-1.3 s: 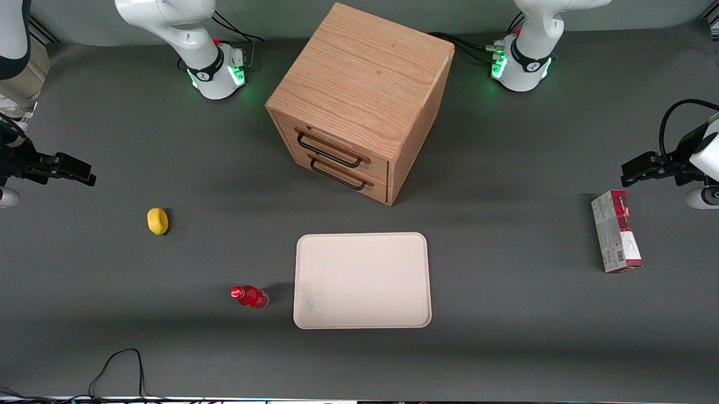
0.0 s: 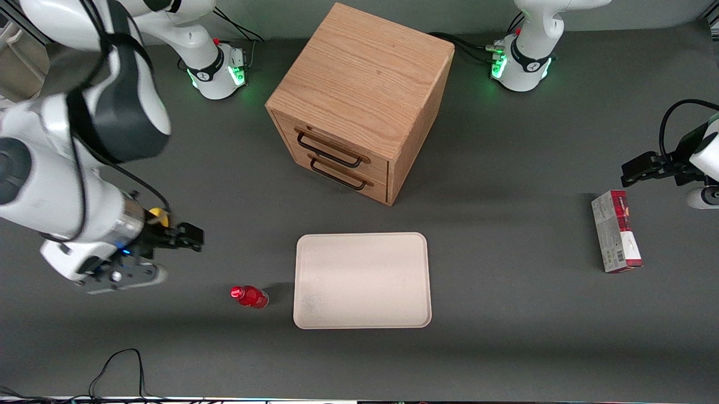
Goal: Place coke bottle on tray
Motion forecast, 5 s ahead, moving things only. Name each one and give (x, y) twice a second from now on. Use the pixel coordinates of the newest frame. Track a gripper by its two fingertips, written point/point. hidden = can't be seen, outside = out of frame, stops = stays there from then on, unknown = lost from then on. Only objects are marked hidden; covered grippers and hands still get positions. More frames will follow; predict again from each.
red coke bottle: (249, 296) (249, 296) (249, 296) (249, 296) (249, 296) (249, 296) (245, 293) (232, 283) (219, 272) (216, 252) (249, 234)
gripper: (154, 254)/(198, 247) (180, 274)/(223, 266) (201, 299)/(239, 293) (218, 303)/(253, 297) (222, 301)/(256, 295) (222, 298)/(256, 293) (231, 297)/(250, 294) (235, 295)/(247, 293) (208, 279)/(222, 277) (172, 235)/(188, 232) (228, 224)/(244, 219)

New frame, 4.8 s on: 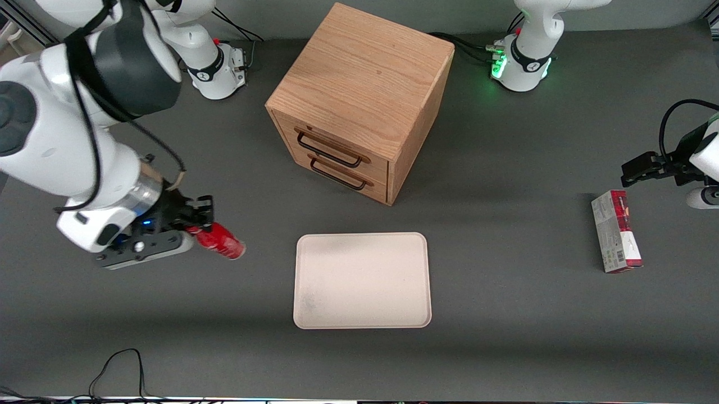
red coke bottle: (218, 239) (267, 235) (291, 261) (303, 285) (306, 291) stops
gripper: (194, 232)/(209, 228) (256, 219)/(271, 213) (272, 252)/(286, 246) (294, 282)/(306, 277) (294, 288)/(306, 283) (290, 290)/(311, 282) (271, 284)/(307, 270) (203, 243)/(247, 231) (109, 219)/(154, 216) (72, 196)/(116, 195) (59, 185)/(102, 186)

